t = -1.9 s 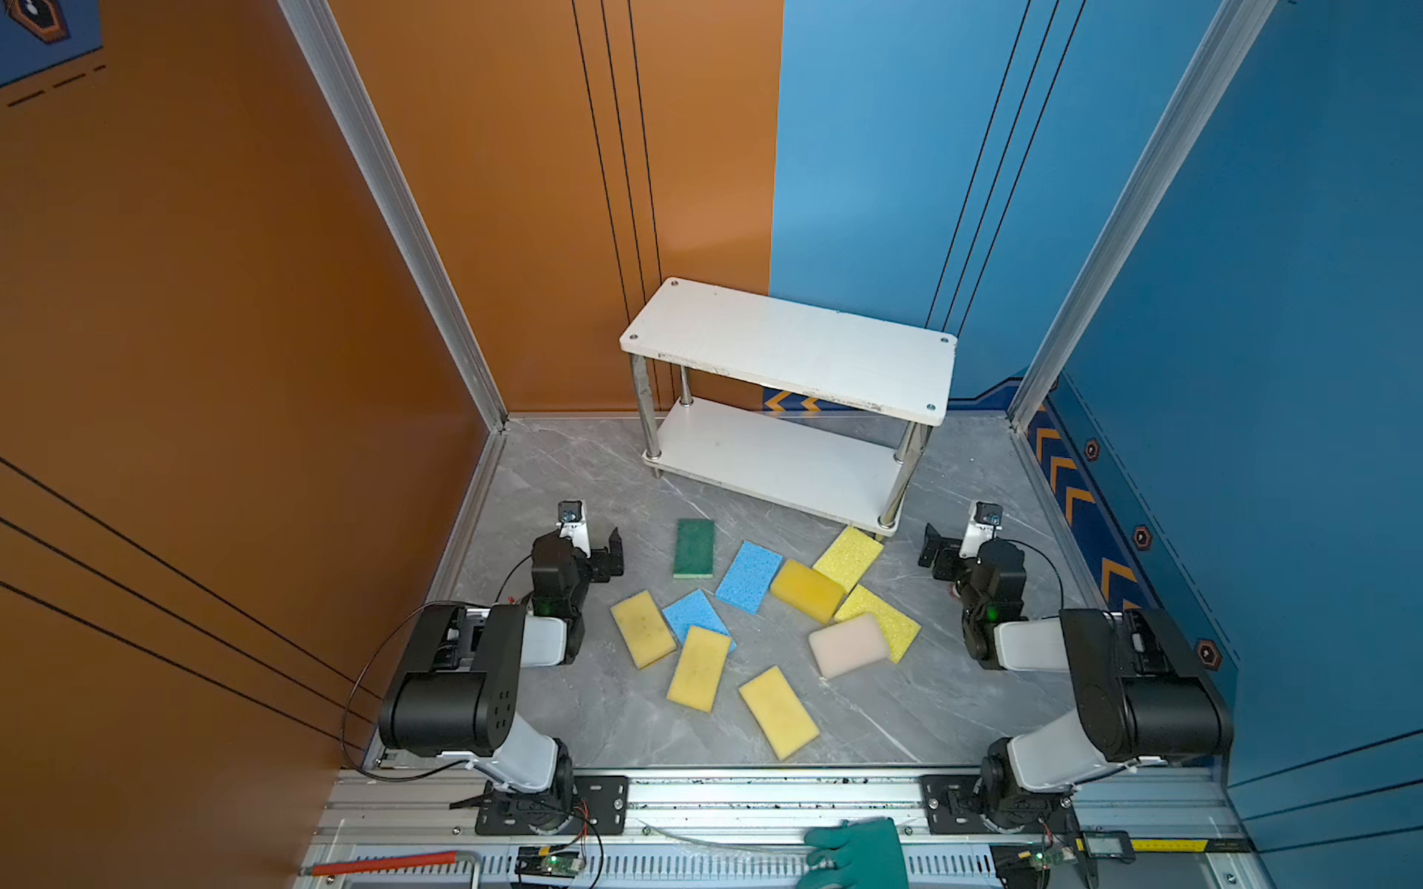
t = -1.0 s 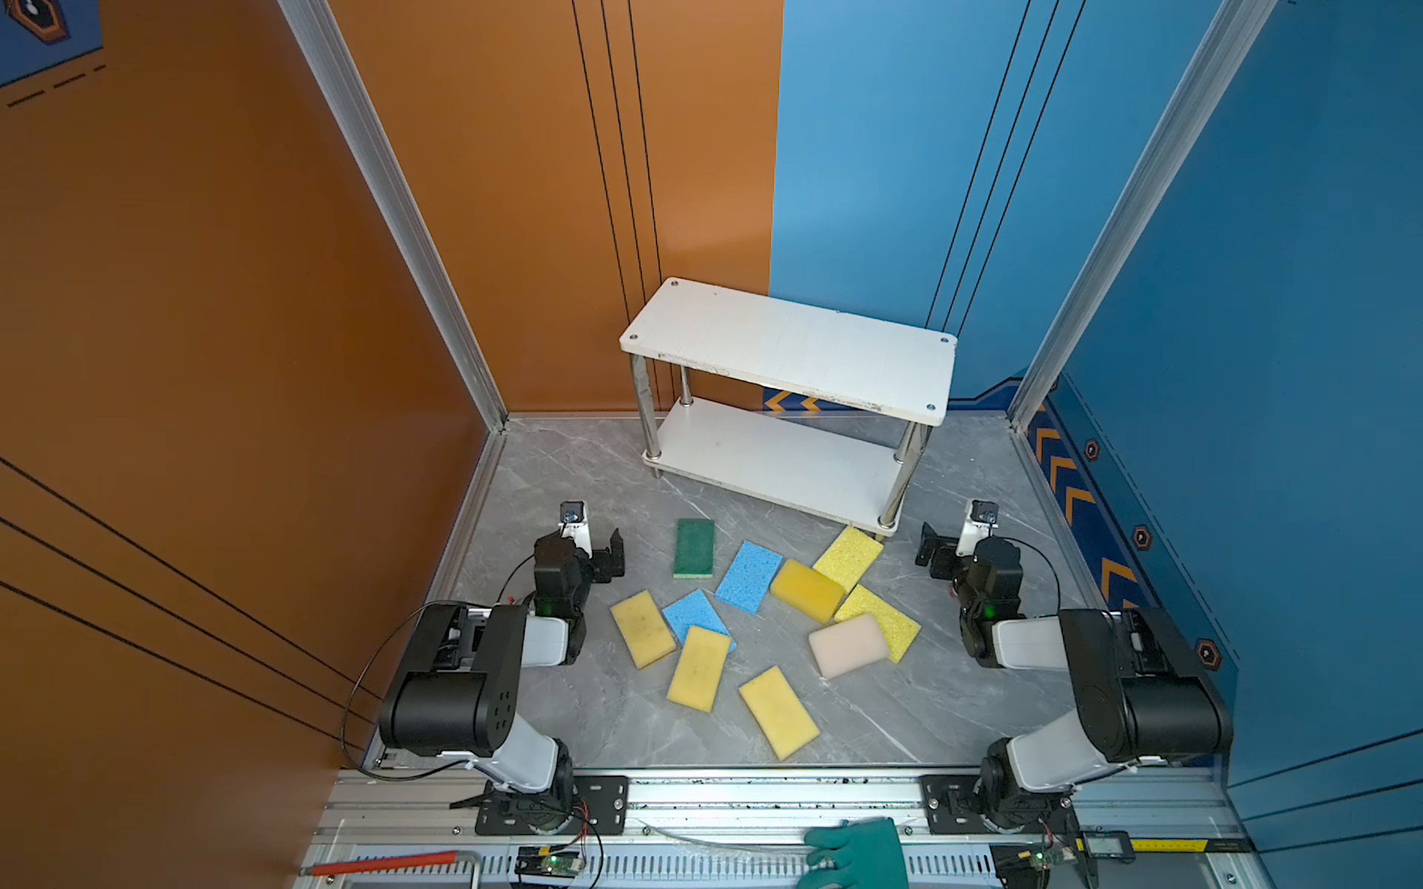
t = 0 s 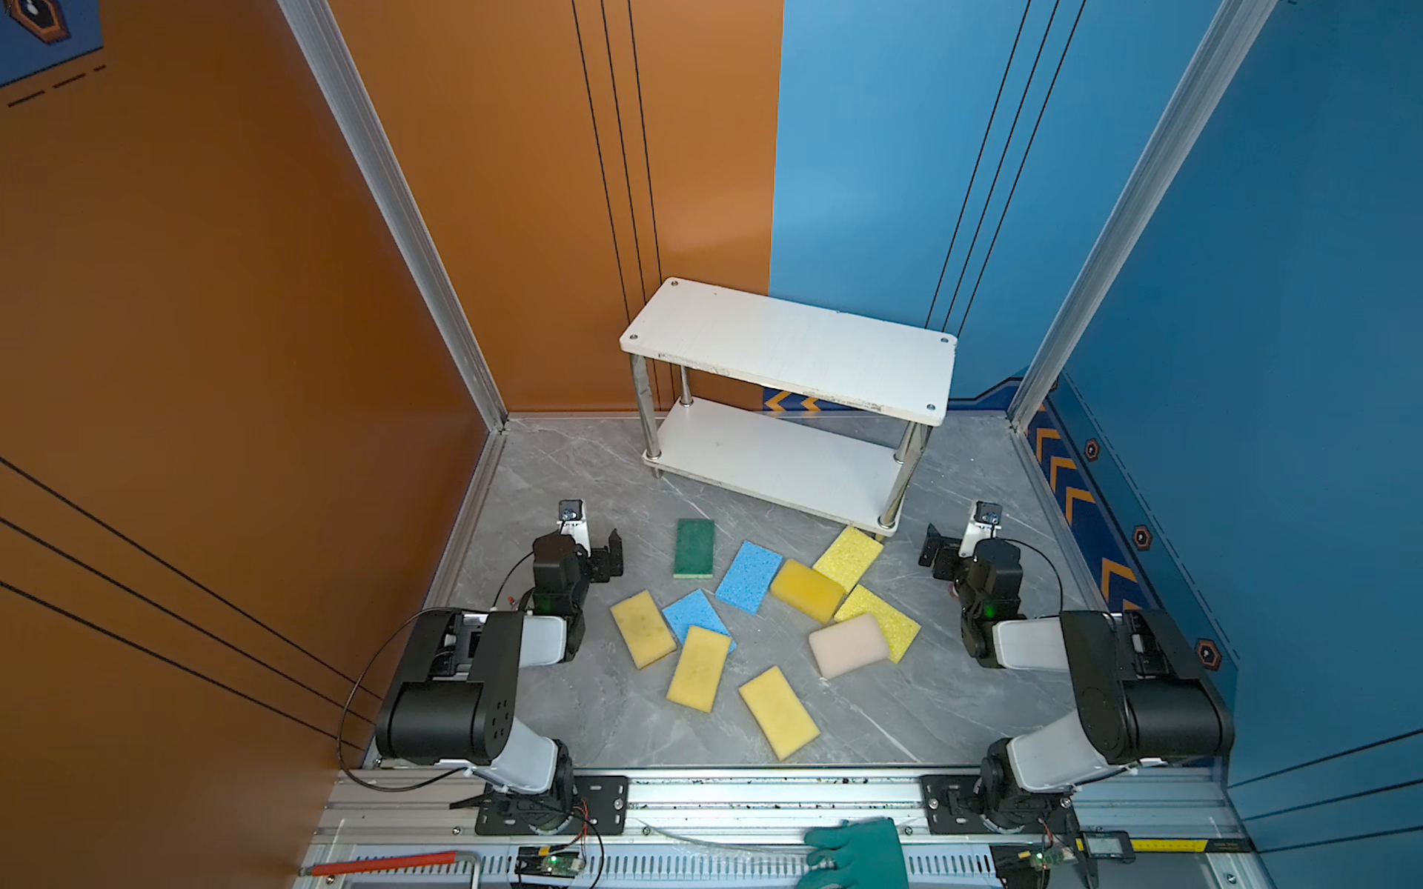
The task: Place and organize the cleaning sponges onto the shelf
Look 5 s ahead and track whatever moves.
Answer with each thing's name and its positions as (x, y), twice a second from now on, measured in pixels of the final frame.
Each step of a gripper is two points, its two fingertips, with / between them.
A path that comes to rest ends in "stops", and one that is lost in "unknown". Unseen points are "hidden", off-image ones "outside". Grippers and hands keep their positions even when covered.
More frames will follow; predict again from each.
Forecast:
robot's left gripper: (562, 530)/(615, 530) (556, 499)/(612, 496) (561, 505)/(619, 493) (611, 542)/(663, 530) (630, 521)/(677, 508) (606, 437)/(649, 412) (598, 362)/(628, 333) (633, 340)/(657, 311) (643, 343)/(667, 315) (641, 367)/(667, 338) (621, 404)/(651, 374)
robot's right gripper: (931, 527)/(986, 536) (981, 492)/(1039, 516) (1027, 496)/(1075, 541) (994, 496)/(1036, 540) (968, 470)/(1003, 516) (950, 409)/(979, 455) (932, 369)/(960, 415) (908, 360)/(936, 405) (895, 361)/(923, 404) (903, 357)/(932, 401) (889, 354)/(922, 395)

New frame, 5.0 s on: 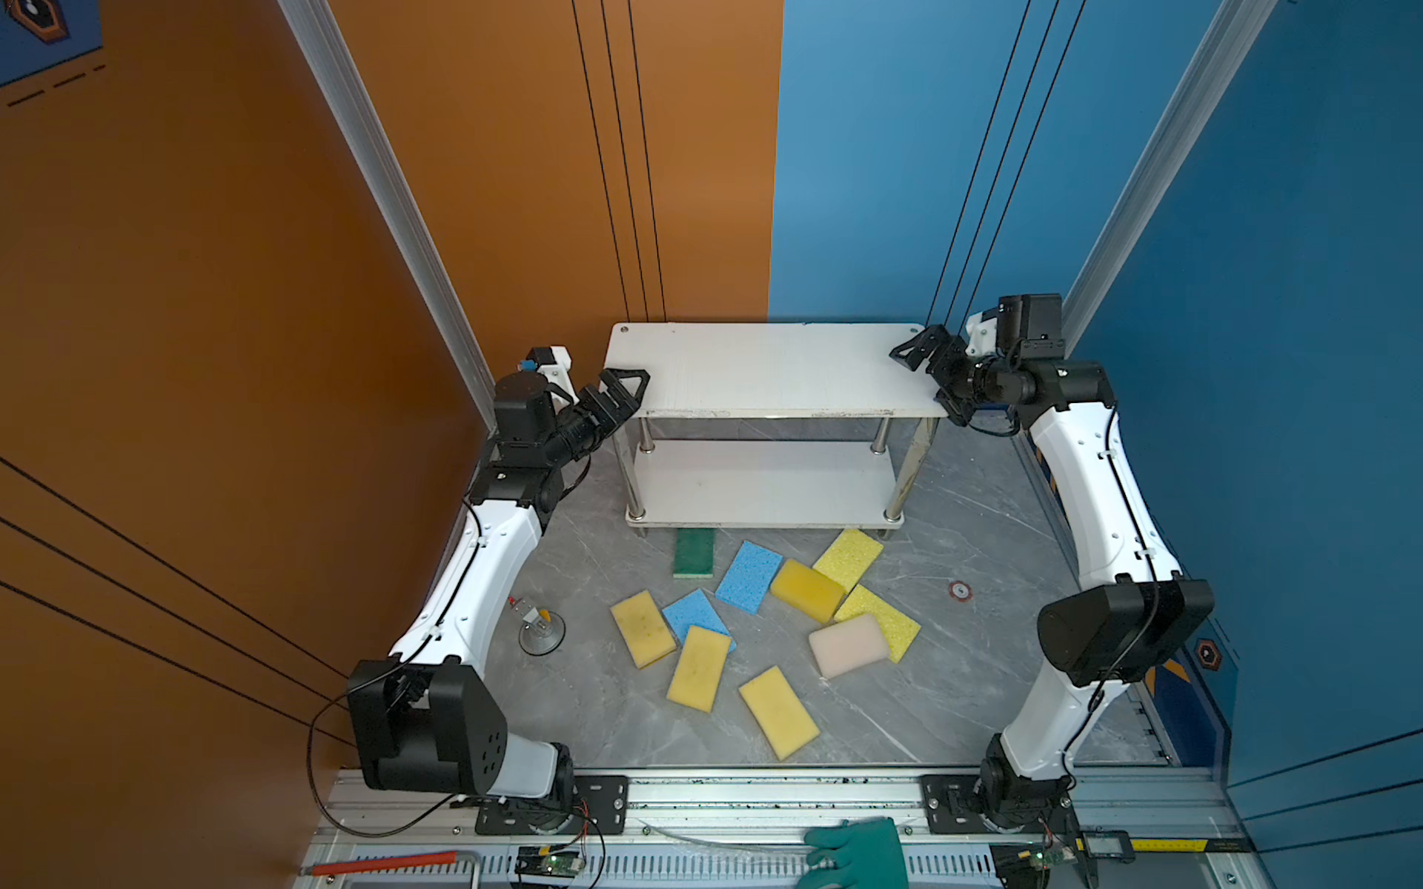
robot's left gripper: (621, 404)/(651, 373) (612, 422)/(645, 392) (607, 425)/(641, 394) (607, 423)/(638, 391) (572, 426)/(609, 391) (552, 508)/(598, 475) (618, 570)/(659, 540) (652, 634)/(699, 613) (660, 641)/(707, 619) stops
robot's right gripper: (889, 354)/(922, 395) (881, 356)/(917, 395) (885, 363)/(922, 403) (913, 372)/(947, 415) (975, 369)/(1011, 416) (986, 359)/(1021, 405) (842, 506)/(896, 515) (814, 629)/(868, 638) (833, 646)/(872, 670) (842, 655)/(871, 680) (847, 651)/(871, 679)

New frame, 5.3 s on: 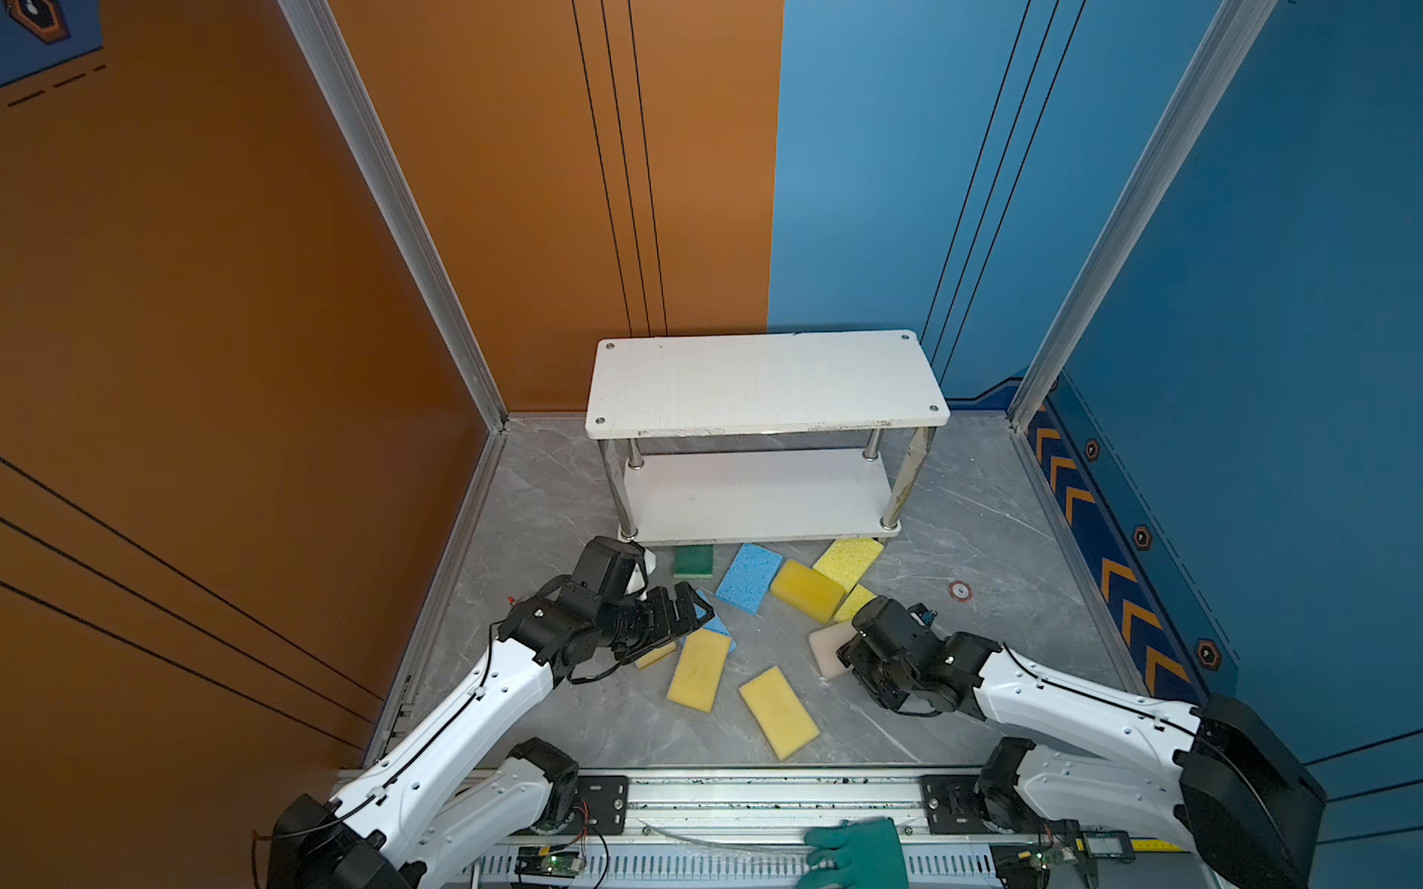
pale pink sponge: (847, 647) (845, 646) (841, 643) (826, 627) (795, 595) (763, 600) (754, 605) (753, 604) (752, 600) (746, 584) (736, 564)
robot's left gripper: (666, 636)/(713, 613) (663, 634)/(710, 610) (660, 631)/(705, 604) (662, 631)/(706, 605) (693, 605)/(727, 579) (734, 581)/(754, 564) (732, 588)/(753, 569) (740, 592)/(755, 581) (746, 584)/(749, 581) (739, 565)/(741, 563) (722, 535)/(723, 532)
robot's right gripper: (840, 652)/(862, 677) (837, 654)/(851, 671) (839, 657)/(841, 659) (839, 642)/(840, 643) (810, 604)/(811, 604) (770, 613)/(771, 613) (767, 617)/(768, 617) (765, 616)/(766, 616) (762, 614)/(774, 612) (793, 564)/(823, 569) (760, 574)/(785, 587)

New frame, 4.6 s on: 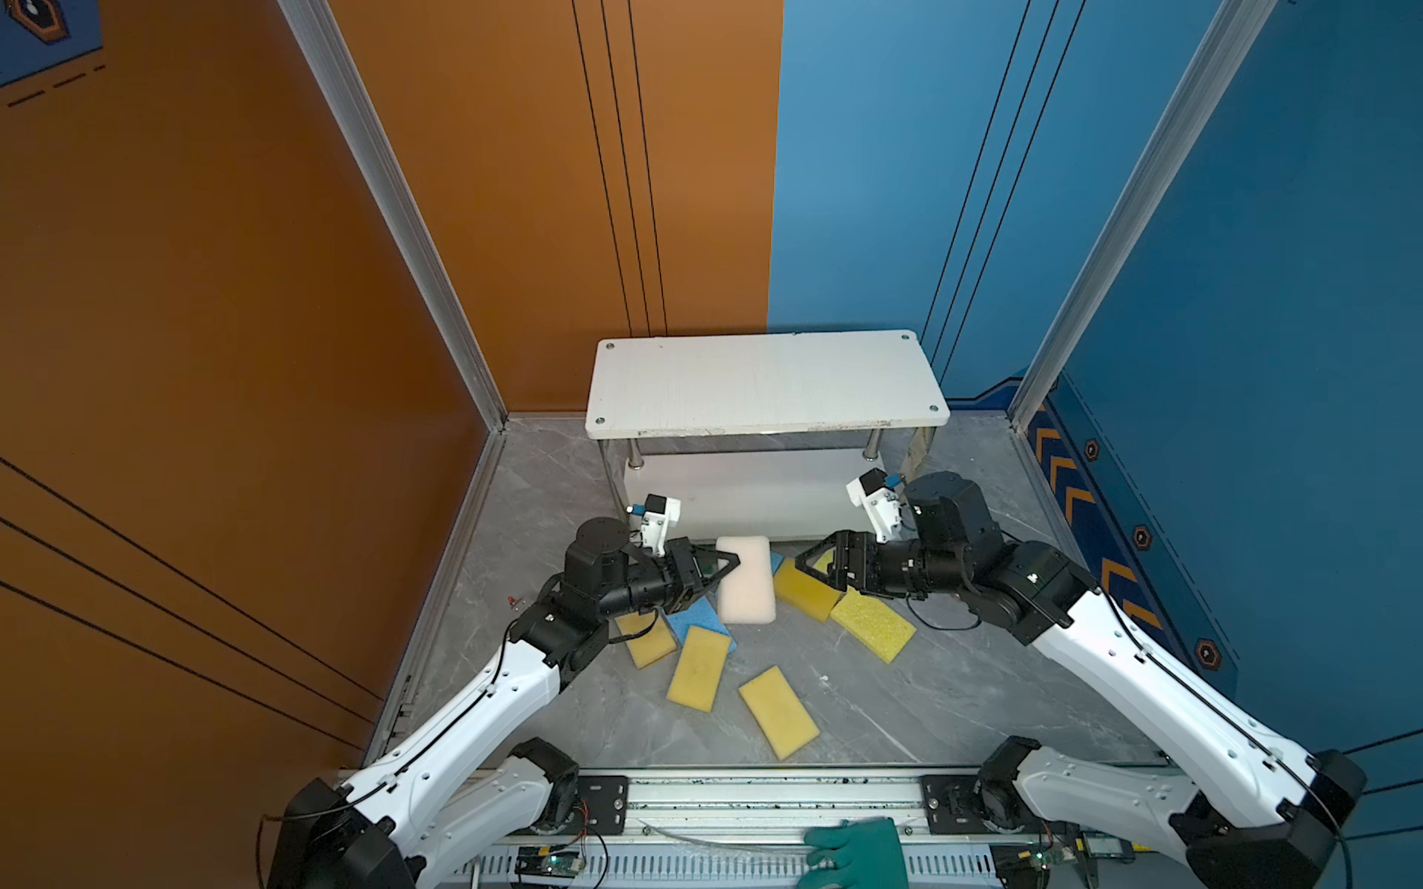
pale pink sponge: (745, 580) (734, 561) (725, 545) (723, 545) (721, 546) (714, 544) (705, 540) (697, 536) (675, 520) (660, 508) (659, 507)
robot's left gripper: (736, 561)/(738, 559) (721, 534)/(721, 530) (715, 531)/(715, 527) (712, 535)/(712, 532) (710, 535)/(709, 531) (708, 539)/(707, 526) (689, 557)/(695, 519) (597, 615)/(635, 577) (576, 636)/(621, 597) stops
robot's right gripper: (796, 563)/(827, 570) (753, 576)/(777, 588) (734, 574)/(755, 586) (733, 566)/(747, 576) (737, 563)/(744, 569) (738, 563)/(743, 567) (742, 556)/(747, 560) (711, 549)/(716, 554) (675, 517)/(679, 522) (665, 514)/(669, 518) (660, 509)/(675, 527)

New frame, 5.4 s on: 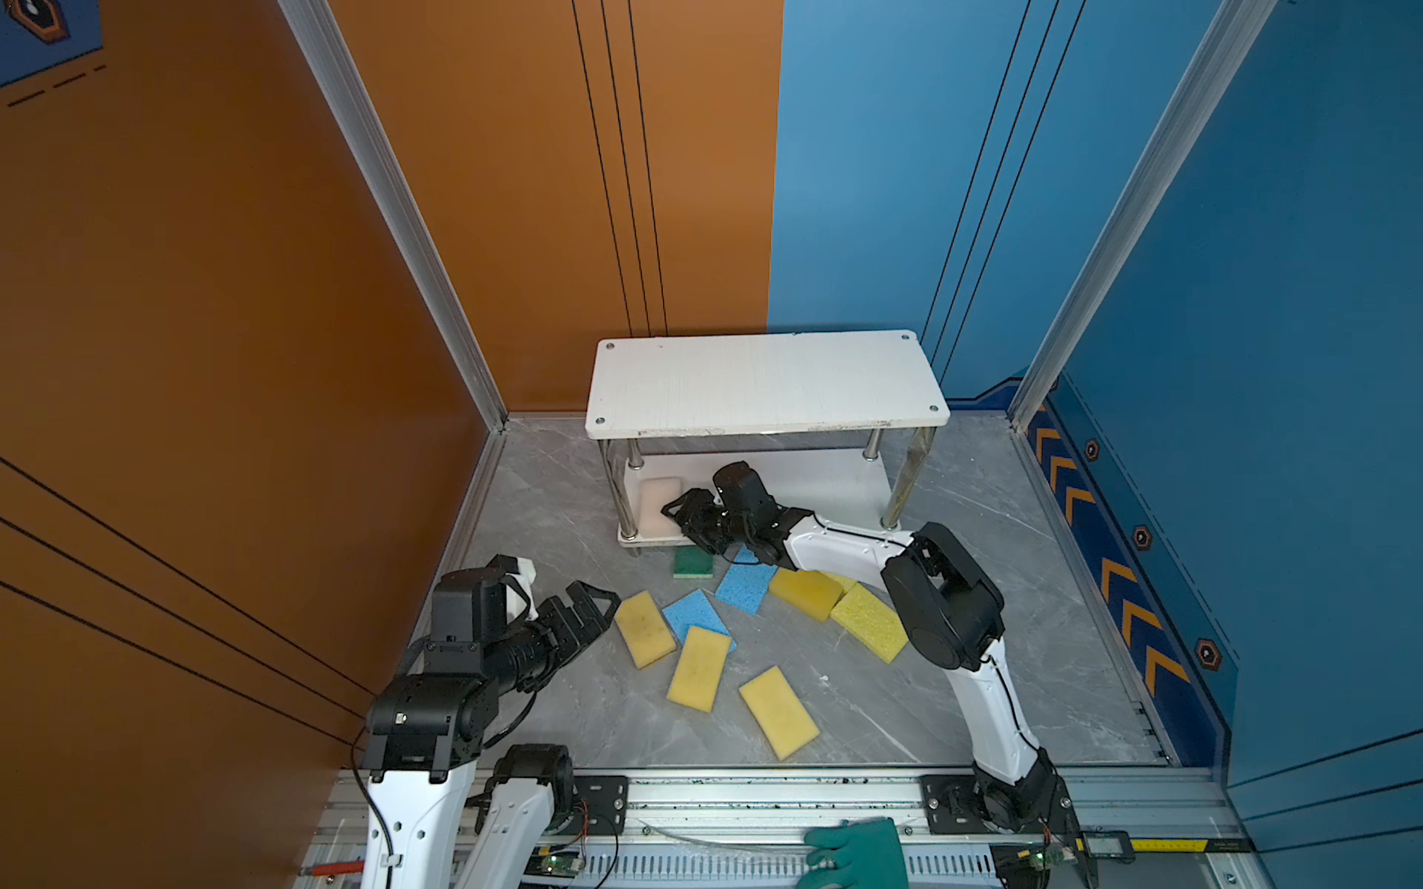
yellow sponge: (778, 711) (778, 711) (778, 711) (778, 711) (779, 710) (783, 698) (787, 686) (785, 646) (778, 608) stops
robot's left gripper: (574, 639)/(618, 598) (576, 642)/(619, 601) (598, 646)/(635, 604) (642, 665)/(680, 628) (651, 655)/(689, 619) (651, 654)/(689, 618) (652, 651)/(690, 615) (691, 623)/(721, 593) (738, 609)/(768, 590) (750, 597)/(768, 589) (757, 596)/(765, 592)
robot's right gripper: (664, 509)/(683, 527) (673, 514)/(699, 533) (704, 539)/(739, 548) (779, 679)/(815, 667) (788, 722)/(819, 705) (783, 720)/(804, 709) (801, 712)/(804, 710) (804, 649)/(805, 649) (785, 615)/(786, 615) stops

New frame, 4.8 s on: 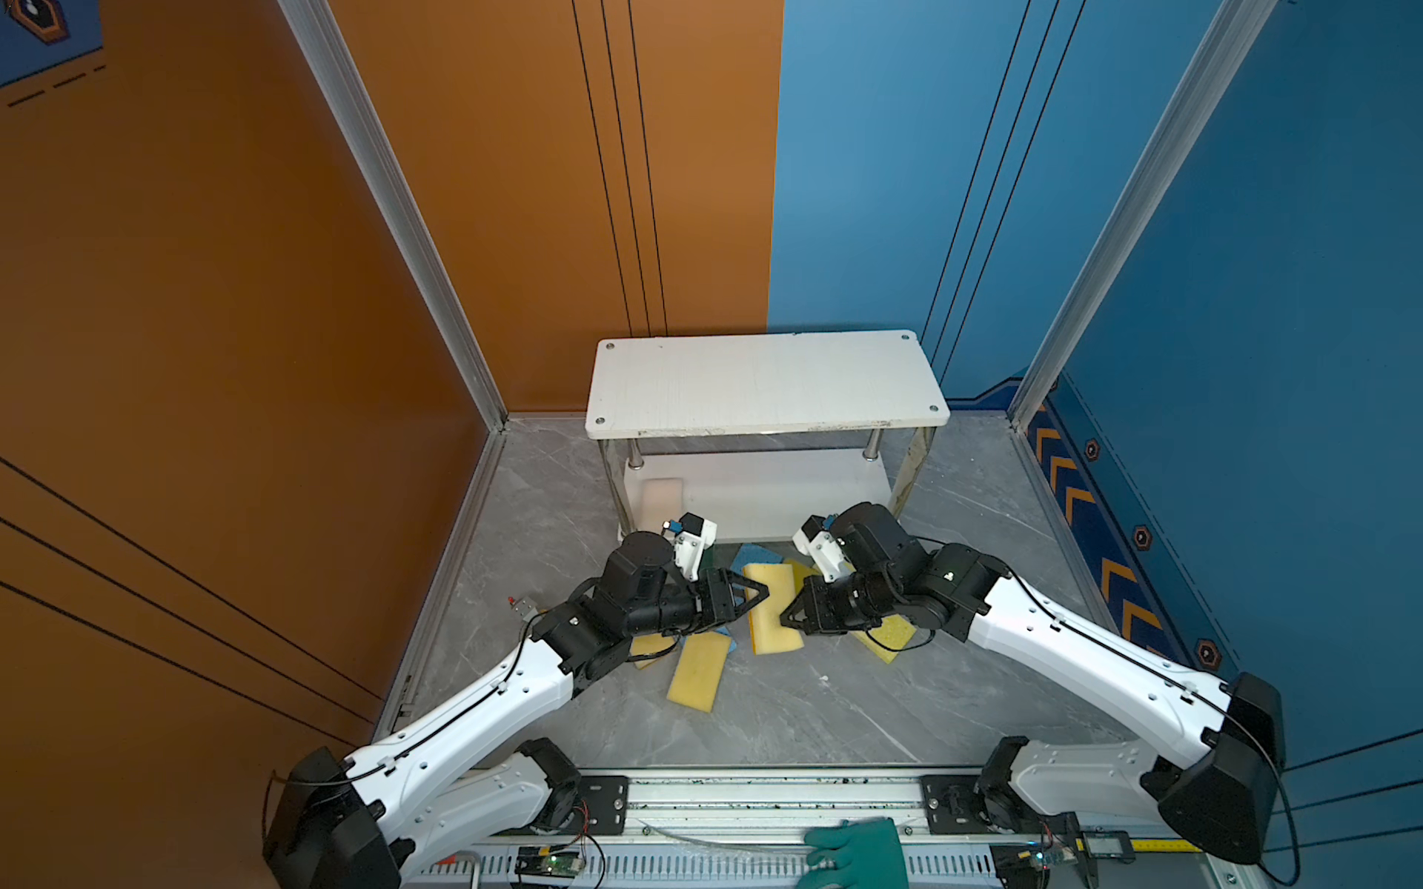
yellow sponge: (774, 609) (770, 606) (762, 584) (748, 556) (743, 540) (747, 538) (747, 533) (747, 526) (747, 520) (749, 518) (772, 513)
robot's left gripper: (754, 597)/(768, 591) (758, 594)/(761, 593) (749, 575)/(751, 573) (727, 539)/(728, 536) (725, 534)/(726, 531) (728, 530)/(729, 526) (729, 525)/(729, 522) (730, 517)/(731, 514) (731, 514)/(731, 511) (718, 520)/(719, 501) (671, 569)/(688, 541)
robot's right gripper: (783, 621)/(784, 621) (780, 621)/(786, 621) (799, 553)/(825, 564) (826, 539)/(851, 555) (828, 533)/(854, 552) (818, 545)/(842, 566) (768, 539)/(787, 559) (762, 536)/(772, 549) (769, 538)/(774, 544) (770, 539)/(774, 543) (786, 536)/(790, 541)

